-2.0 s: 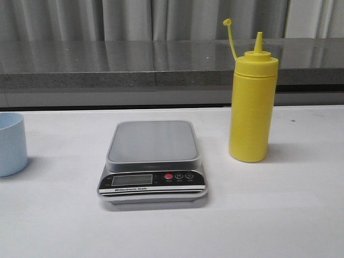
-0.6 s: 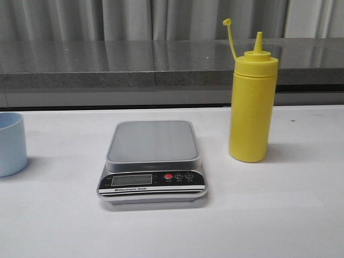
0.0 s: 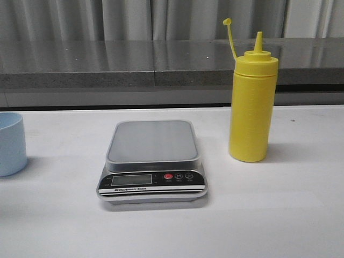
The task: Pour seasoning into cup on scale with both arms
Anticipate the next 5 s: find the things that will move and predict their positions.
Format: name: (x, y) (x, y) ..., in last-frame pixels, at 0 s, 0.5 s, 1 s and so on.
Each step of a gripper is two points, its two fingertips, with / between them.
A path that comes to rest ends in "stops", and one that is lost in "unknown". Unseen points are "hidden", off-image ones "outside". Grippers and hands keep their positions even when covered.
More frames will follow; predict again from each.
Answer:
light blue cup: (3, 144) (3, 144) (3, 144) (2, 144) (1, 144) (5, 123) (77, 63) (117, 77) (135, 100) (146, 114) (147, 114)
robot's left gripper: outside outside outside outside outside outside (55, 45)/(57, 45) (124, 76)/(125, 76) (131, 98)/(132, 98) (130, 98)/(137, 98) (117, 91)/(150, 88)

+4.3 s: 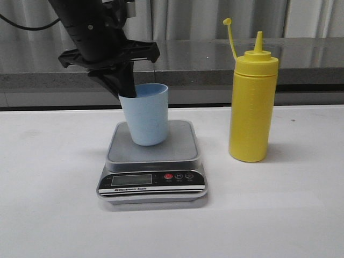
robot's left gripper: (132, 98)/(134, 98) (119, 99)/(149, 97) (90, 37)/(125, 30) outside outside stops

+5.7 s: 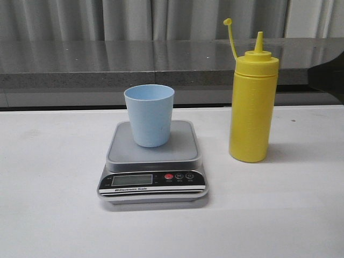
yellow squeeze bottle: (253, 104) (253, 104) (253, 104) (253, 104) (252, 103) (252, 101) (252, 97) (250, 81) (233, 69) (227, 62) (221, 68)
robot's right gripper: (329, 75)/outside (288, 100)/(324, 90) (264, 125)/(296, 115) (253, 97)/(284, 87) (246, 91)/(276, 82) (236, 100)/(264, 92) (237, 96)/(262, 89) (235, 84)/(257, 66) (216, 78)/(226, 51) (215, 75)/(215, 45) (213, 88)/(205, 59)

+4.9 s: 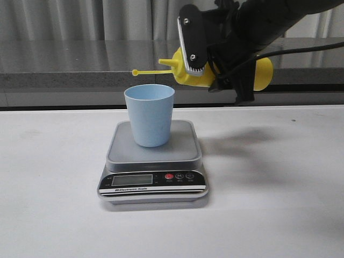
yellow squeeze bottle: (221, 69) (219, 65) (222, 64) (224, 63) (225, 58) (235, 36) (246, 49) (249, 75) (246, 91) (244, 101) (244, 104)
robot's right gripper: (213, 88)/(206, 58) (214, 83)/(203, 55) (220, 78)/(205, 50) (216, 79)/(209, 49) (210, 78)/(214, 48) (223, 35)/(242, 16) (229, 52)/(252, 42) (236, 81)/(260, 70) (229, 93)/(252, 83) (227, 103)/(249, 93) (227, 104)/(251, 94)

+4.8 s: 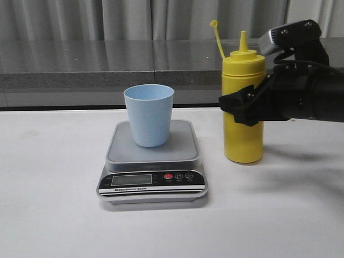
robot's right gripper: (227, 103)/(250, 93) (227, 101)/(254, 91) (237, 109)/(266, 99) (279, 83)/(315, 77) outside outside stops

